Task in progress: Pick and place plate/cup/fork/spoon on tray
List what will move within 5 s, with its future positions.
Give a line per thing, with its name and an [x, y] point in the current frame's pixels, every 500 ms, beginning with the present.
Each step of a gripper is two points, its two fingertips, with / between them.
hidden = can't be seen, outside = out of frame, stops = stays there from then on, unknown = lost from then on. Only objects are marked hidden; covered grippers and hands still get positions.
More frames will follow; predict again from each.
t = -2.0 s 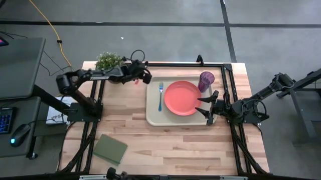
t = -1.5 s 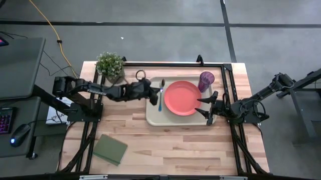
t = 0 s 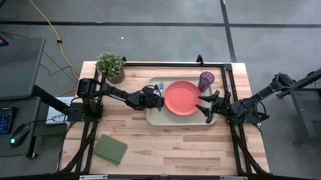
robot's left gripper: [155, 95]/[155, 95] [154, 96]/[154, 96] [155, 96]/[155, 96] [154, 95]/[155, 95] [153, 95]/[156, 95] [146, 87]/[149, 88] [136, 103]/[138, 107] [137, 102]/[137, 104] [132, 96]/[132, 98] stops
robot's right gripper: [195, 105]/[198, 97] [195, 105]/[198, 98] [195, 105]/[198, 98] [195, 105]/[198, 98] [195, 105]/[198, 98] [195, 105]/[197, 98] [195, 105]/[197, 98] [195, 105]/[198, 98] [195, 105]/[197, 99] [196, 103]/[198, 97] [201, 99]/[201, 98]

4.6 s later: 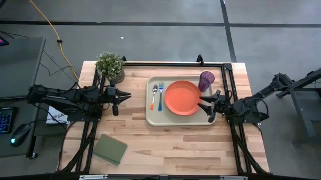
robot's left gripper: [131, 95]/[131, 96] [131, 95]/[131, 95] [131, 95]/[131, 95] [131, 93]/[131, 94] [131, 93]/[131, 94] [131, 98]/[131, 98] [127, 99]/[127, 99] [128, 102]/[128, 102] stops
robot's right gripper: [197, 104]/[199, 97] [199, 97]/[200, 97] [199, 95]/[199, 95] [200, 100]/[200, 100] stops

